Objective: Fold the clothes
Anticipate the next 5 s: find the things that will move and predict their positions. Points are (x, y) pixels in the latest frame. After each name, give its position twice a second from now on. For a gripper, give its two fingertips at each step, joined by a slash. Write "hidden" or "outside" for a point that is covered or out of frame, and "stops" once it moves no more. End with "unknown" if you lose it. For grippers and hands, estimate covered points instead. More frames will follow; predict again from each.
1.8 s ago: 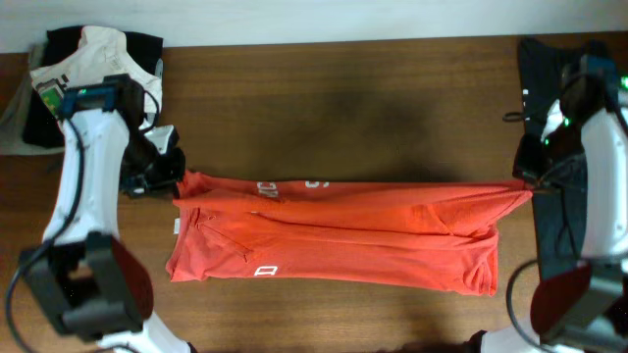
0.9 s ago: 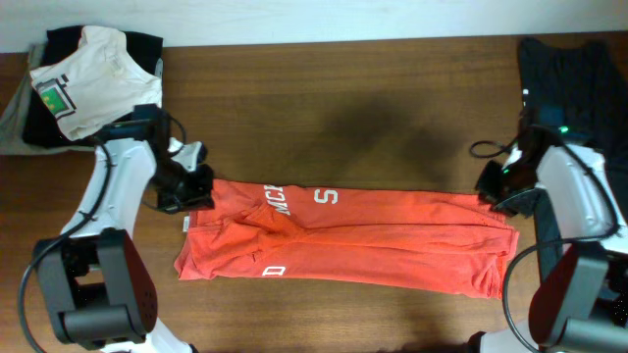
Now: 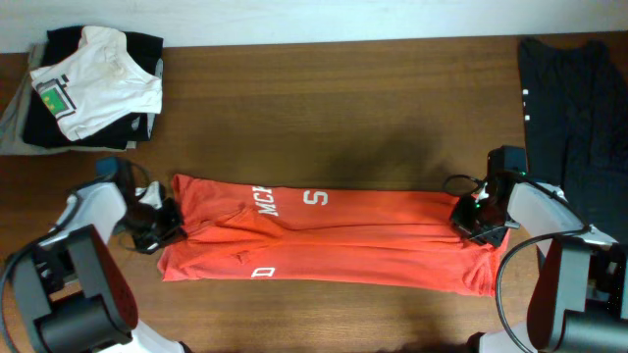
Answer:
red T-shirt with white lettering: (334, 236) (289, 237) (289, 237) (306, 234) (315, 232) (319, 232) (324, 232) (329, 232) (311, 234) (298, 235) (298, 235)
robot's left gripper: (189, 236)/(189, 236) (129, 235)/(131, 234) (111, 247)/(145, 213) stops
robot's right gripper: (456, 231)/(463, 235) (455, 166)/(498, 186) (431, 218)/(462, 238) (450, 200)/(473, 212) (463, 200)/(479, 207) (469, 215)/(512, 236) (460, 208)/(494, 225) (479, 199)/(479, 199) (394, 208)/(394, 208) (330, 193)/(376, 192) (362, 244)/(392, 244)

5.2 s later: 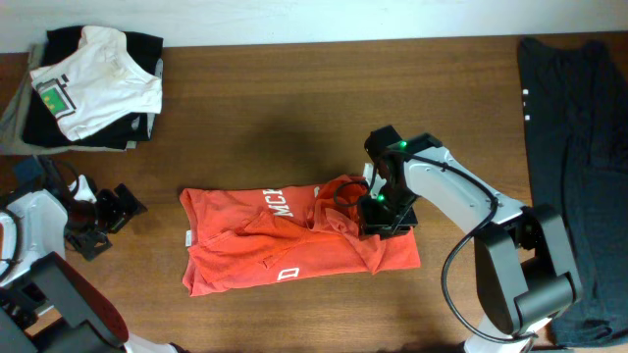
robot's left gripper: (113, 243)/(146, 209) (114, 244)/(146, 210) (113, 244)/(146, 210) (114, 244)/(146, 210) (155, 234)/(187, 207) (186, 250)/(215, 225) (219, 244)/(219, 244) (201, 185)/(201, 185) (294, 195)/(295, 195) (310, 207)/(320, 209) (267, 226)/(301, 229)
robot's right gripper: (360, 239)/(379, 238) (327, 236)/(350, 232) (326, 211)/(346, 210) (322, 182)/(362, 186) (480, 117)/(518, 141) stops

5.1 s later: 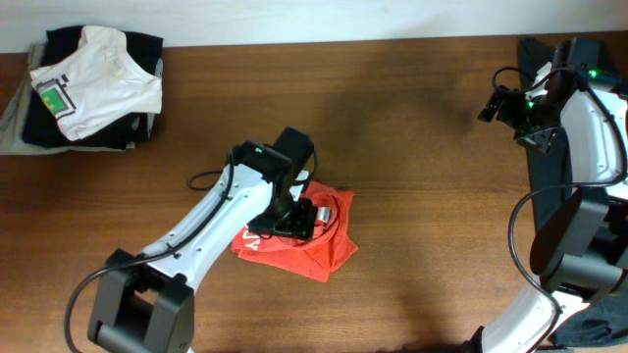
red T-shirt with white lettering: (296, 231) (296, 231) (296, 232) (296, 232) (297, 228) (300, 223) (303, 223) (303, 235) (303, 238) (304, 246) (305, 251)
robot's left gripper: (275, 231)/(310, 236) (297, 234)/(297, 234) (334, 272)/(344, 277) (291, 185)/(319, 186) (323, 197)/(323, 197) (377, 205)/(389, 207) (309, 245)/(331, 254) (318, 237)/(336, 244) (310, 225)/(313, 225) (305, 230)/(305, 230) (217, 177)/(263, 175)

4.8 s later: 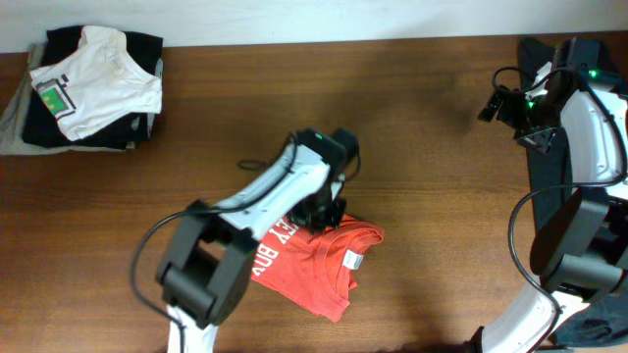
red T-shirt with white lettering: (305, 251) (310, 251) (284, 202) (186, 86) (123, 55) (99, 74) (81, 87) stops
robot's left gripper: (316, 246)/(317, 246) (243, 217)/(278, 209) (275, 197)/(277, 197) (146, 82)/(149, 81) (96, 29)/(99, 28) (7, 103)/(50, 77) (62, 118)/(108, 92) (57, 138)/(108, 110) stops
robot's right gripper: (480, 117)/(518, 140) (480, 117)/(518, 140) (480, 116)/(518, 140) (480, 117)/(518, 140) (480, 117)/(518, 140) (480, 117)/(518, 140) (471, 113)/(506, 137) (469, 229)/(532, 230) (443, 214)/(496, 210) (439, 211)/(490, 204) (431, 217)/(479, 210)

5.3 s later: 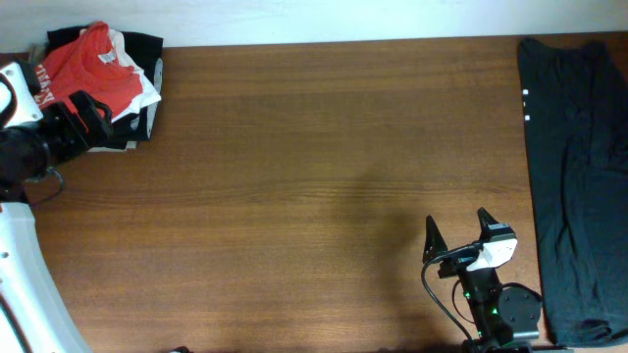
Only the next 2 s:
robot's left gripper: (57, 138)/(109, 110) (143, 160)/(200, 160) (159, 208)/(215, 214) (167, 221)/(220, 226) (167, 221)/(220, 226)

